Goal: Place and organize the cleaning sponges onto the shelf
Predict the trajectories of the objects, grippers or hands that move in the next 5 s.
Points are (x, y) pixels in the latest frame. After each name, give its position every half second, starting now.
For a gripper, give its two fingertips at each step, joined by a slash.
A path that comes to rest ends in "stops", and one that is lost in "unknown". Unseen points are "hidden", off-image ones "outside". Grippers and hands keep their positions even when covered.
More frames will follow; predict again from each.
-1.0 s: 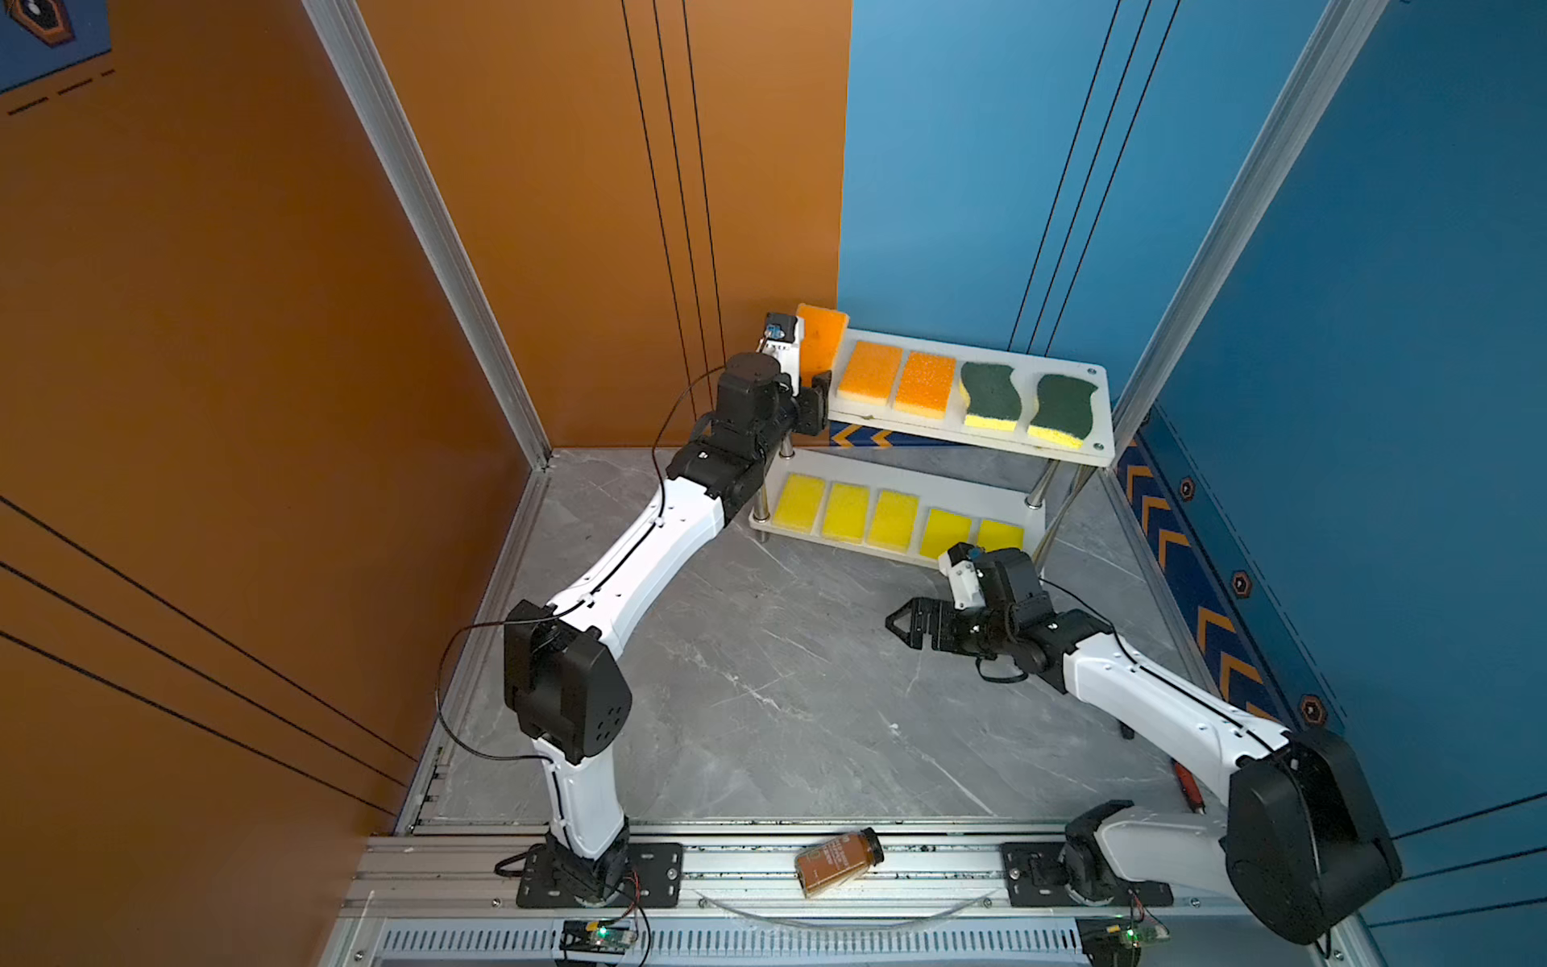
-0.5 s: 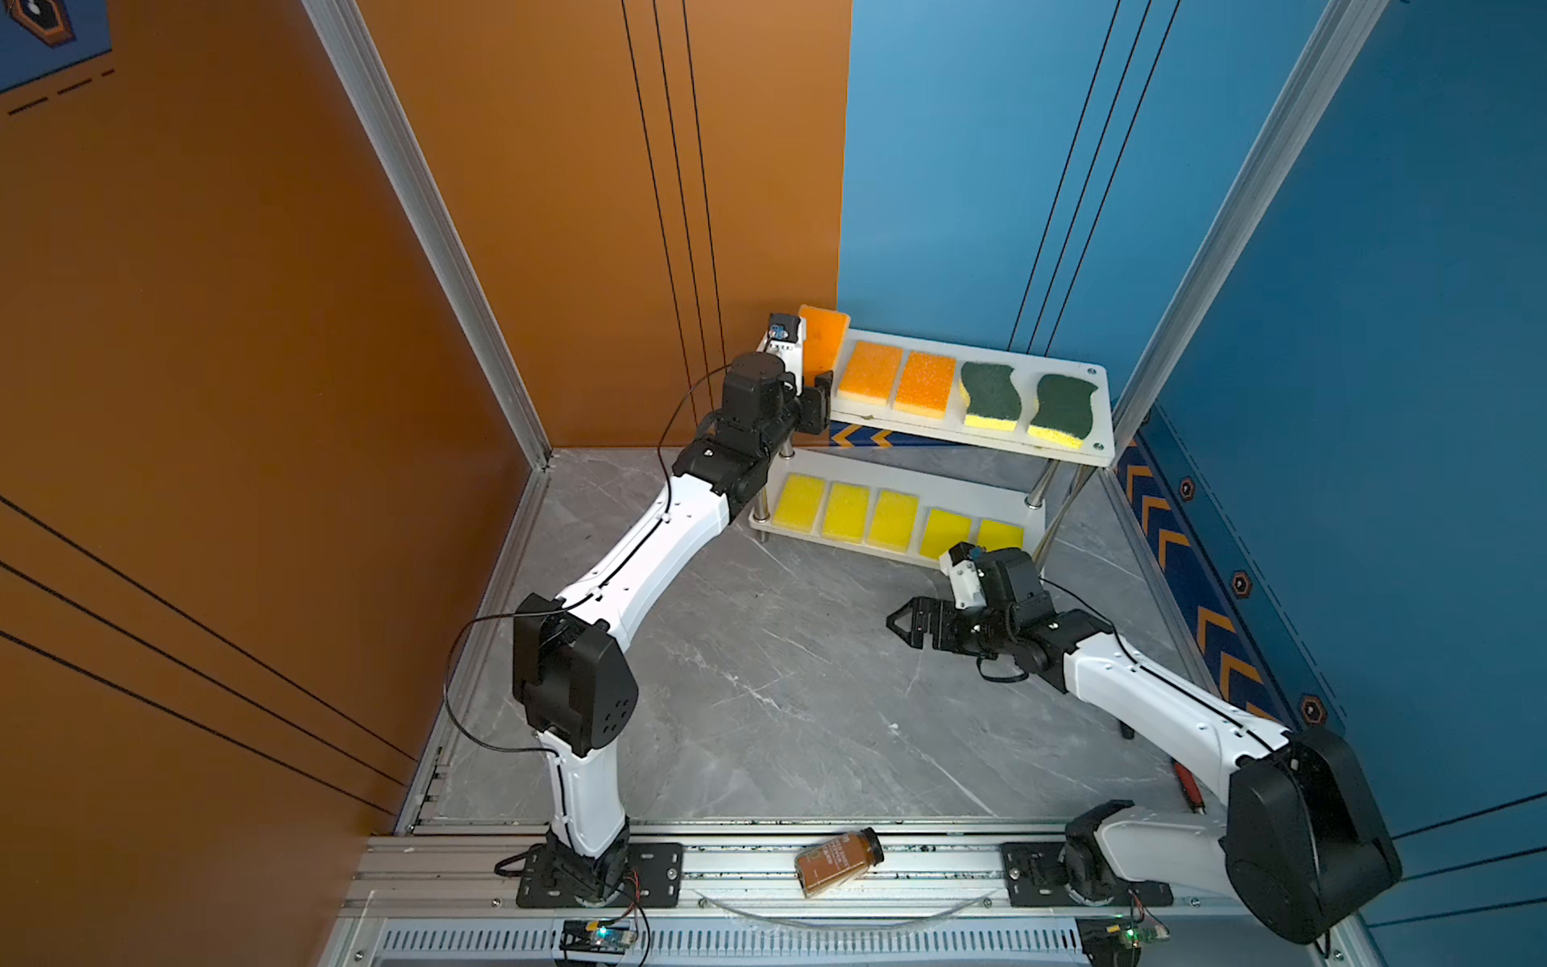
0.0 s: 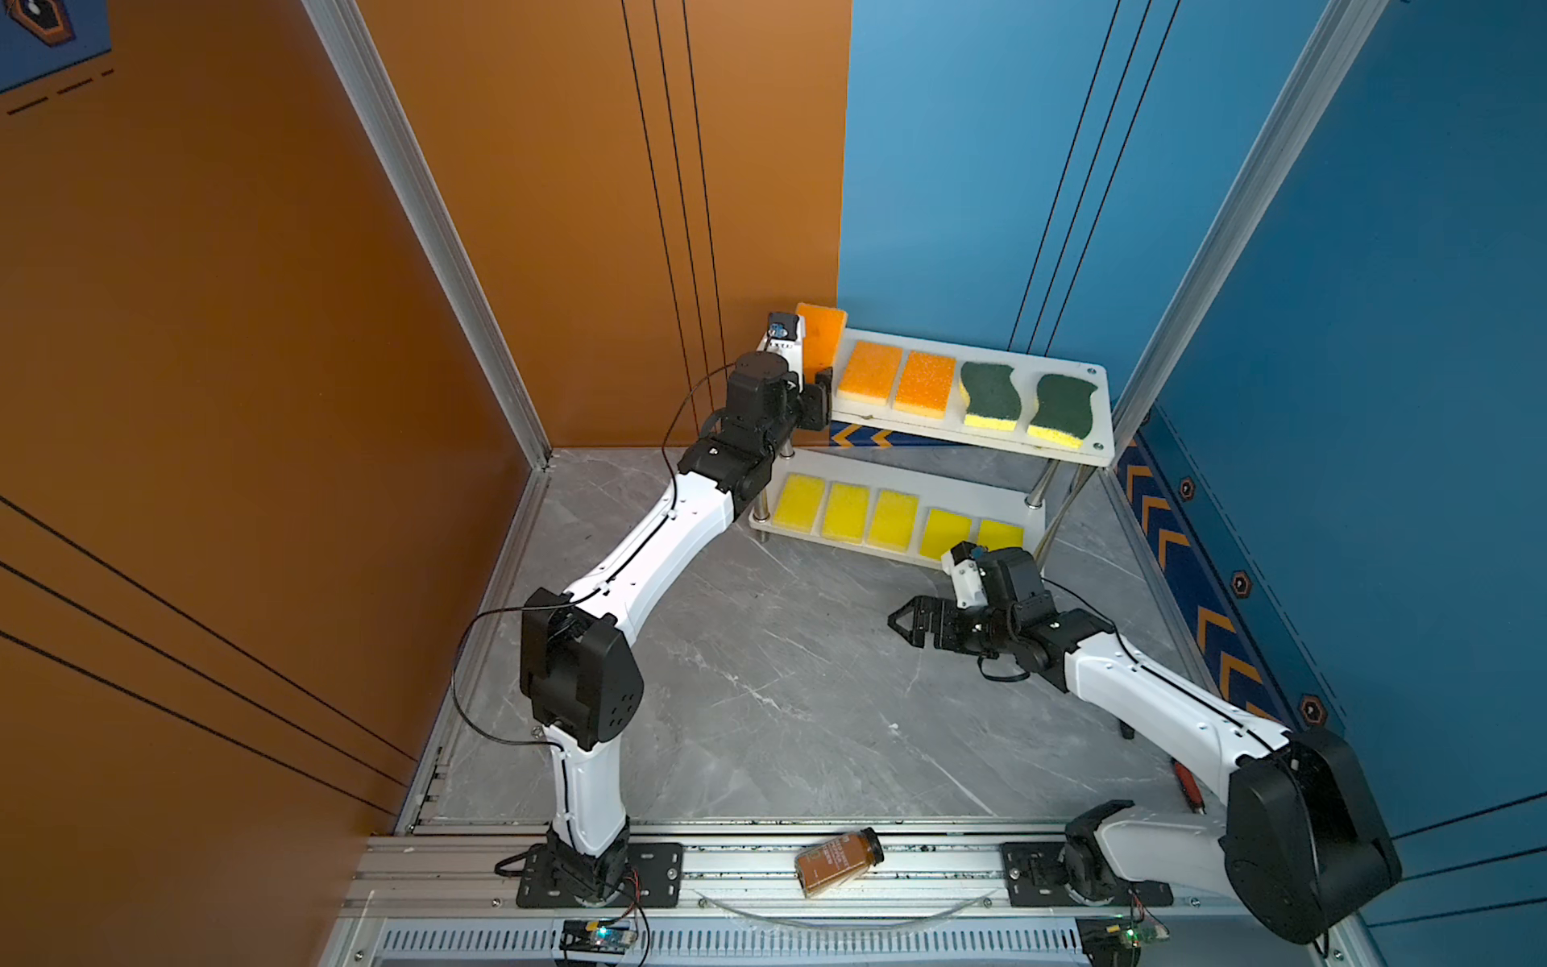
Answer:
robot's left gripper: (790, 366)/(830, 371) (788, 365)/(831, 370) (787, 365)/(832, 370) (786, 364)/(832, 369) (785, 364)/(832, 369) (785, 363)/(828, 367) (783, 362)/(833, 368) (776, 366)/(836, 372) (767, 376)/(828, 383) (765, 394)/(827, 410) (722, 474)/(785, 491)
robot's right gripper: (892, 621)/(939, 629) (895, 623)/(941, 631) (895, 624)/(943, 632) (896, 626)/(943, 634) (896, 627)/(943, 635) (897, 627)/(944, 635) (898, 627)/(945, 636) (898, 626)/(945, 635) (898, 627)/(944, 636) (903, 625)/(950, 635) (924, 600)/(971, 608)

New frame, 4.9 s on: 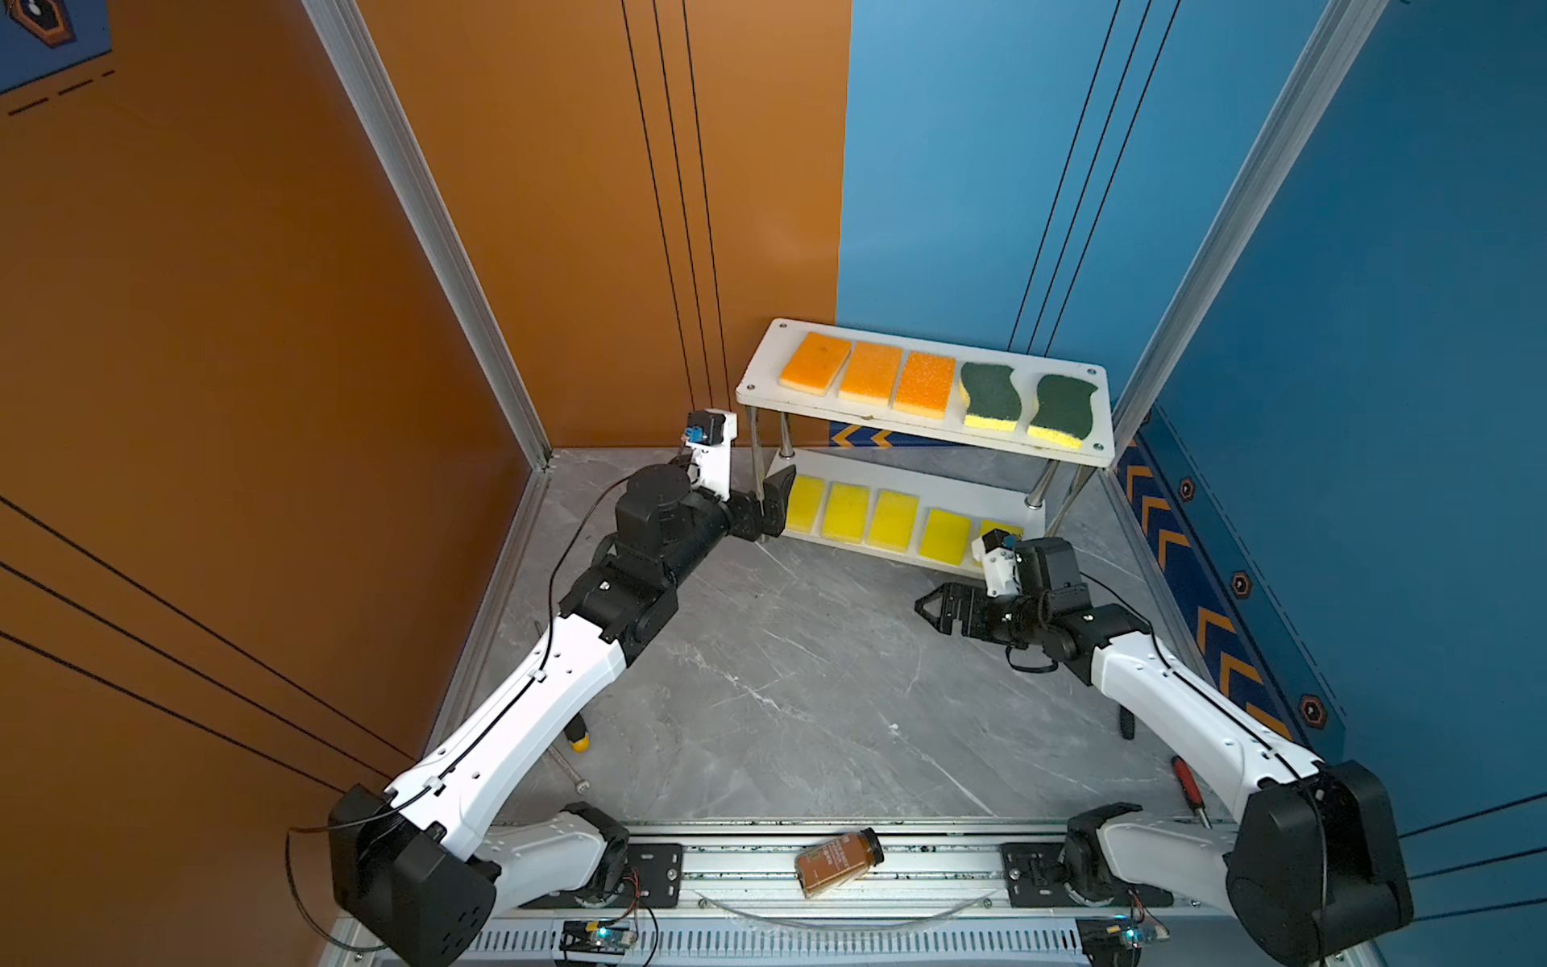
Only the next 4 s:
robot's left gripper: (729, 452)/(792, 469) (668, 543)/(731, 559) (616, 582)/(678, 589) (598, 587)/(660, 589) stops
robot's right gripper: (919, 606)/(966, 615) (967, 575)/(1016, 584) (1002, 567)/(1051, 581) (1009, 575)/(1062, 589) (1004, 590)/(1061, 597) (1004, 584)/(1061, 591) (997, 576)/(1054, 580) stops

